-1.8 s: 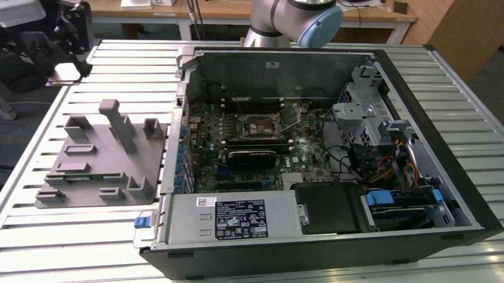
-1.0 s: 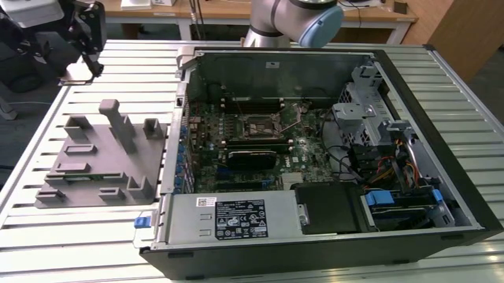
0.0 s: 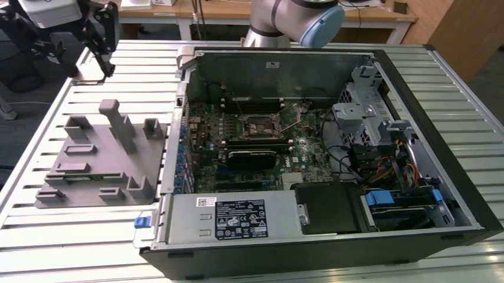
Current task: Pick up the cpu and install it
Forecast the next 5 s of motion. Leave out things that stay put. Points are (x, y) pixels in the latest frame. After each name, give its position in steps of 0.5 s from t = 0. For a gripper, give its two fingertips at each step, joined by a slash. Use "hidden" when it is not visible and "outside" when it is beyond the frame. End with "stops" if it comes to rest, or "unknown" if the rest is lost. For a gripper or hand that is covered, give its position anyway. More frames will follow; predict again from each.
silver square CPU chip: (89, 73) (95, 73) (100, 73) (104, 73) (109, 73) (113, 73) (117, 73) (122, 73) (127, 73) (132, 73) (136, 73)
gripper: (110, 80)/(81, 81) (116, 80)/(87, 81) (121, 80)/(92, 81) (125, 80)/(96, 81) (128, 80)/(100, 81) (132, 80)/(103, 81) (136, 80)/(108, 81) (141, 79)/(112, 80) (146, 79)/(117, 80) (151, 79)/(122, 80) (154, 79)/(126, 80)

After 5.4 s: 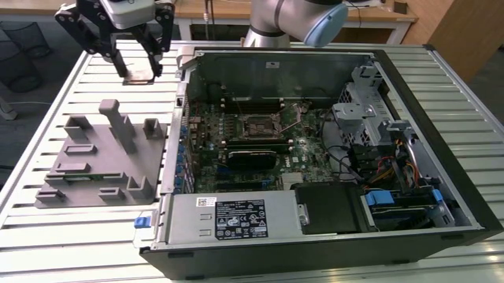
silver square CPU chip: (139, 73) (143, 73) (147, 73) (152, 73) (157, 73) (162, 73) (167, 73) (175, 72) (184, 71) (194, 70) (204, 69)
gripper: (158, 79)/(129, 80) (161, 79)/(133, 80) (164, 79)/(136, 80) (168, 79)/(140, 80) (174, 79)/(145, 80) (179, 79)/(151, 80) (184, 79)/(157, 80) (192, 79)/(164, 80) (200, 78)/(172, 79) (209, 76)/(182, 77) (218, 75)/(191, 76)

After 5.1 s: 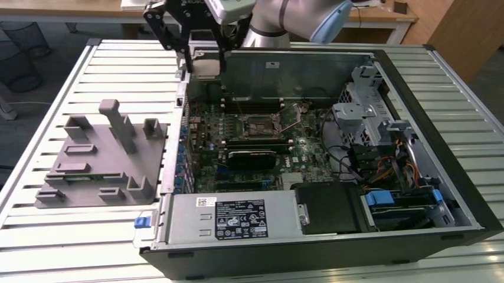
silver square CPU chip: (206, 69) (217, 69) (228, 68) (238, 68) (248, 68) (259, 68) (270, 68) (274, 68) stops
gripper: (220, 75)/(193, 76) (230, 74)/(203, 75) (241, 74)/(214, 75) (252, 74)/(226, 75) (262, 74)/(236, 75) (271, 74)/(246, 75) (282, 74)/(257, 75) (286, 75)/(261, 75) stops

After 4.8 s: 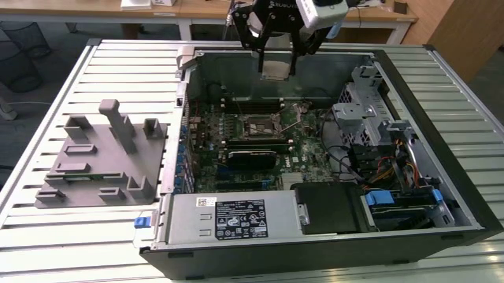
gripper: (288, 77)/(262, 75) (288, 79)/(263, 75) (288, 81)/(263, 75) (288, 82)/(264, 76) (288, 83)/(264, 76) (288, 85)/(265, 77) (287, 86)/(265, 77) (287, 88)/(266, 77) stops

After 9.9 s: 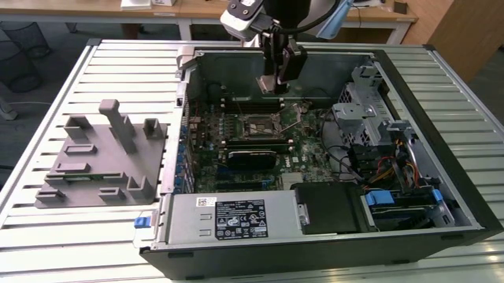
silver square CPU chip: (272, 83) (271, 83) (271, 83) (270, 84) (269, 86) (269, 87) (268, 88) stops
gripper: (278, 97)/(270, 82) (278, 97)/(270, 82) (277, 98)/(269, 82) (275, 98)/(269, 83) (274, 99)/(268, 84) (273, 99)/(268, 85) (272, 101)/(267, 86) (271, 104)/(267, 89) stops

